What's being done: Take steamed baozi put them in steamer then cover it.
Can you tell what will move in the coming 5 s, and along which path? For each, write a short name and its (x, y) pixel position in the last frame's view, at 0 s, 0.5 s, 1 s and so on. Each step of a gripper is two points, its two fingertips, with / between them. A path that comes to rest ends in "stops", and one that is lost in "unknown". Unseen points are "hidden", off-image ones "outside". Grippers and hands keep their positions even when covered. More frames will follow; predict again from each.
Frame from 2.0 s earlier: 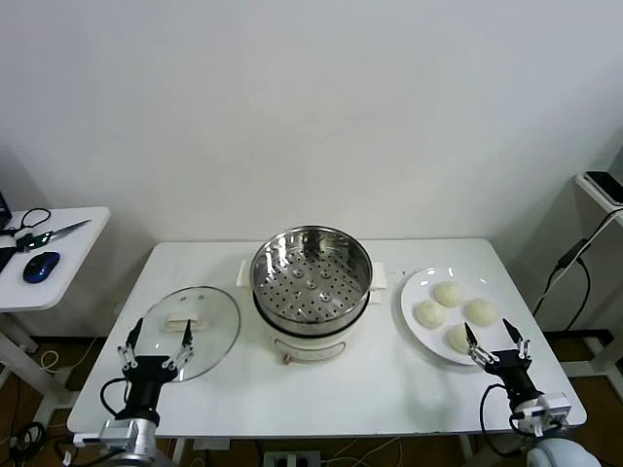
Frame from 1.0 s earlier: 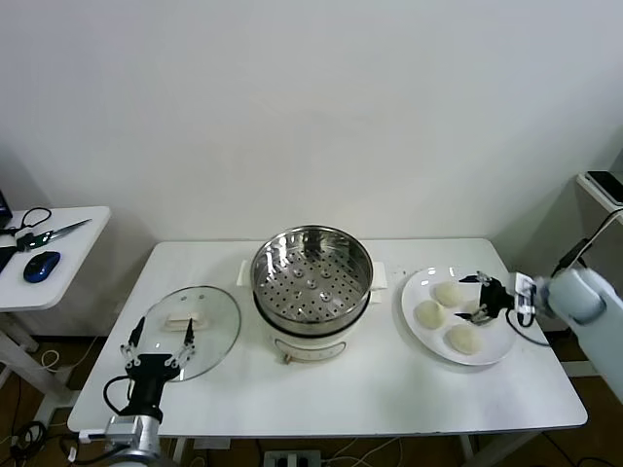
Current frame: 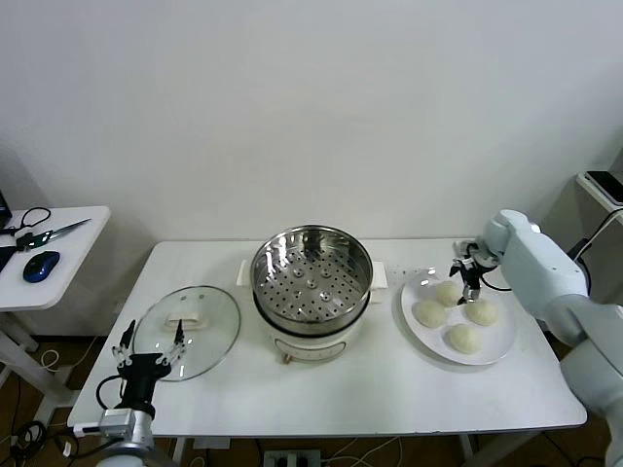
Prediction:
white baozi: (448, 294) (447, 294) (431, 280) (393, 247) (356, 215) (318, 238) (310, 261) stops
robot's left gripper: (134, 320)/(179, 318) (134, 320)/(179, 319) (132, 321)/(178, 320) (131, 323)/(177, 322) (132, 325)/(178, 324) (127, 325)/(175, 324) (125, 328)/(172, 327) (125, 329)/(172, 328) (127, 327)/(175, 326) (127, 327)/(175, 326) (121, 334)/(169, 333)
robot's right gripper: (451, 282)/(458, 310) (448, 287)/(454, 311) (449, 274)/(456, 297) (417, 213)/(431, 236) (337, 203)/(363, 220) (303, 243)/(332, 249) (298, 261)/(327, 263) (300, 254)/(333, 256) (350, 221)/(378, 243) (429, 264)/(441, 296) (442, 296)/(449, 327)

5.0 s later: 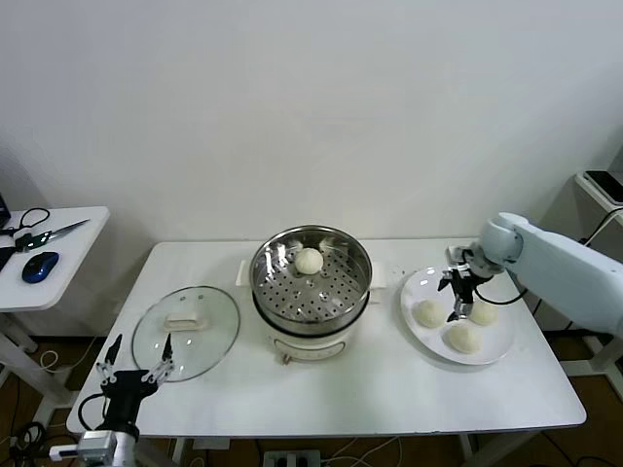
white baozi: (429, 313) (429, 313) (411, 288) (387, 256) (364, 224) (311, 242) (289, 278) (286, 289) stops
robot's left gripper: (121, 334)/(169, 333) (119, 339)/(167, 338) (117, 341)/(165, 340) (119, 338)/(167, 337) (129, 337)/(177, 337) (128, 340)/(176, 341) (123, 345)/(172, 345) (124, 348)/(172, 348) (121, 342)/(170, 342) (121, 343)/(170, 344) (123, 346)/(171, 347)
robot's right gripper: (442, 296)/(449, 327) (431, 303)/(436, 332) (432, 304)/(436, 329) (424, 253)/(428, 277) (361, 210)/(365, 236) (299, 238)/(304, 265) (286, 274)/(293, 301) (288, 269)/(297, 300) (340, 243)/(352, 275) (430, 271)/(442, 304) (468, 314)/(481, 347)

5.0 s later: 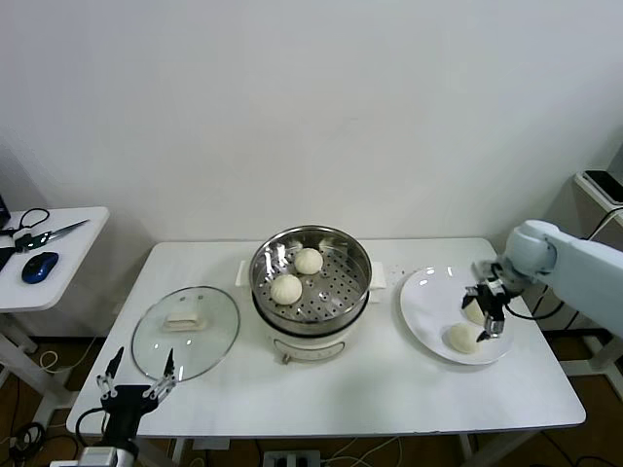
white baozi: (464, 338) (464, 336) (464, 334) (454, 311) (407, 256) (348, 260) (322, 292) (317, 306) stops
robot's right gripper: (468, 314)/(481, 347) (462, 323)/(475, 356) (460, 326)/(472, 354) (446, 295)/(462, 320) (388, 236)/(415, 255) (323, 264)/(356, 269) (305, 304)/(338, 303) (300, 307)/(338, 305) (321, 254)/(355, 271) (415, 240)/(428, 272) (474, 282)/(482, 314)

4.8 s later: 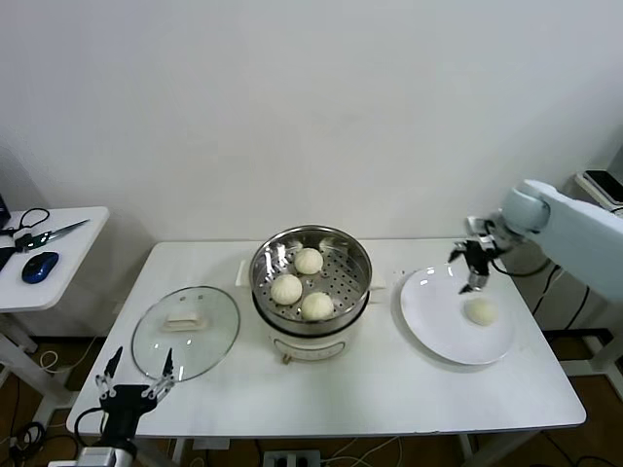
white baozi: (481, 311) (481, 311) (481, 311) (481, 311) (443, 287) (395, 258) (347, 230) (343, 249) (339, 269) (338, 277) (338, 277)
robot's left gripper: (121, 346)/(170, 347) (122, 348)/(171, 349) (123, 349)/(170, 350) (123, 349)/(171, 350) (123, 349)/(171, 349) (133, 348)/(181, 350) (135, 343)/(183, 345) (133, 343)/(181, 345) (134, 341)/(181, 344) (133, 341)/(180, 343) (129, 334)/(178, 337)
robot's right gripper: (457, 268)/(465, 299) (485, 290)/(492, 321) (483, 300)/(491, 330) (482, 304)/(489, 330) (479, 277)/(486, 302) (415, 198)/(420, 225) (348, 220)/(354, 248) (340, 254)/(346, 281) (339, 261)/(345, 290) (339, 251)/(345, 281) (353, 211)/(354, 245)

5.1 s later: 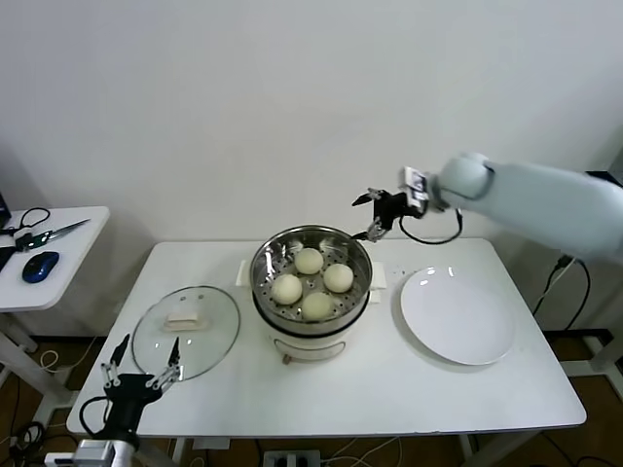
glass lid with white handle: (186, 333) (186, 333) (186, 333) (186, 333) (186, 333) (186, 333) (186, 333) (181, 334) (161, 324) (182, 288) (213, 258)
robot's left gripper: (129, 334)/(177, 336) (124, 331)/(174, 334) (124, 315)/(167, 335) (158, 313)/(176, 339) (177, 305)/(186, 328) (179, 294)/(185, 317) (180, 291)/(186, 309) (182, 298)/(184, 303) (163, 291)/(164, 293) (139, 262)/(140, 264) (207, 215)/(208, 218)
robot's right gripper: (357, 206)/(353, 240) (382, 194)/(359, 221) (446, 219)/(412, 234) (477, 270)/(442, 279) (484, 287)/(448, 296) (486, 293)/(449, 302) (483, 298)/(447, 307) (481, 297)/(445, 308) (488, 295)/(452, 305) (491, 293)/(456, 303) (492, 290)/(456, 301)

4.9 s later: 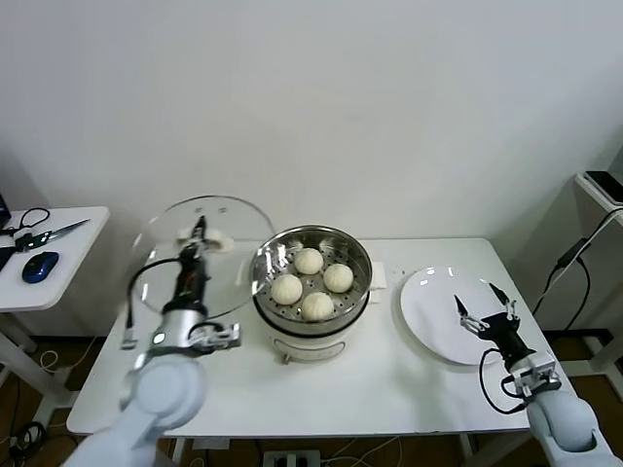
glass lid with white handle: (204, 258) (269, 258) (304, 270) (311, 273) stops
robot's left gripper: (195, 219)/(196, 222) (269, 216)/(269, 219) (302, 229)/(302, 232) (311, 234)/(312, 237) (312, 233)/(312, 236) (311, 236)/(312, 239) (313, 238)/(314, 241) (312, 230)/(313, 247) (297, 227)/(303, 256) (252, 242)/(269, 270) (164, 285)/(204, 300)
robot's right gripper: (490, 290)/(455, 301) (498, 293)/(462, 303) (500, 294)/(464, 305) (500, 295)/(464, 306) (501, 294)/(465, 305) (502, 294)/(466, 305) (503, 293)/(466, 303) (502, 293)/(466, 303) (502, 291)/(466, 301) (501, 292)/(465, 302) (497, 295)/(461, 304)

